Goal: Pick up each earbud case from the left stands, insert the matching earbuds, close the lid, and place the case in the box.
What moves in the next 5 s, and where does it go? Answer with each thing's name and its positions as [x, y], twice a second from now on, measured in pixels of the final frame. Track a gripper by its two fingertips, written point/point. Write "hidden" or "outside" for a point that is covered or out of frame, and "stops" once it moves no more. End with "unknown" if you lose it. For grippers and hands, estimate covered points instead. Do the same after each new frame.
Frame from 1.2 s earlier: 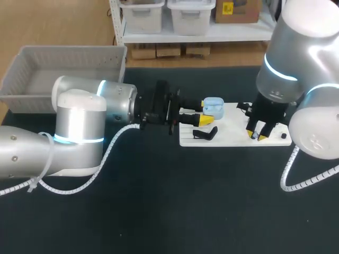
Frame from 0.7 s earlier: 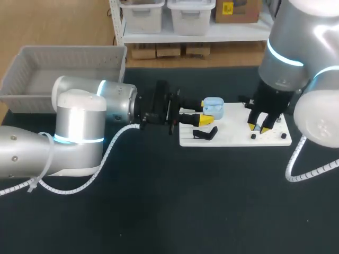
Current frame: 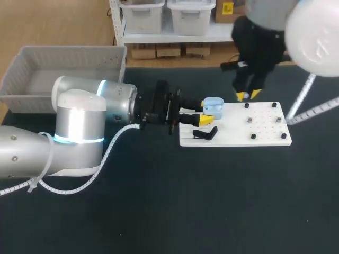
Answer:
light blue earbud: [246, 96] [227, 97] [220, 96] [216, 100] [210, 103] [210, 105] [210, 105] [210, 106] stops
robot's right gripper: [241, 99]/[248, 98] [221, 100]/[227, 98] [218, 97]/[224, 95] [213, 102]/[219, 100] [207, 105]/[213, 102] [207, 107]/[213, 104] [208, 107]/[213, 104] [208, 106]/[214, 104] [207, 108]/[213, 106] [203, 111]/[214, 106] [202, 95]/[235, 85]

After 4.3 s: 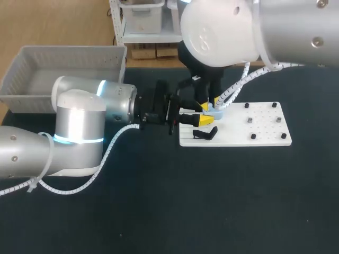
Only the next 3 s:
light blue earbud case: [213, 109] [213, 109] [213, 109] [213, 109] [213, 110] [211, 108] [206, 101]
robot's left gripper: [214, 110]/[213, 118] [214, 110]/[213, 118] [214, 110]/[214, 118] [214, 110]/[213, 118] [214, 110]/[214, 118] [214, 110]/[213, 118] [202, 97]/[202, 104]
robot's right gripper: [207, 109]/[212, 106] [200, 106]/[223, 95] [213, 81]/[247, 78] [221, 94]/[254, 92] [220, 103]/[254, 99] [219, 91]/[254, 88] [236, 79]/[273, 77]

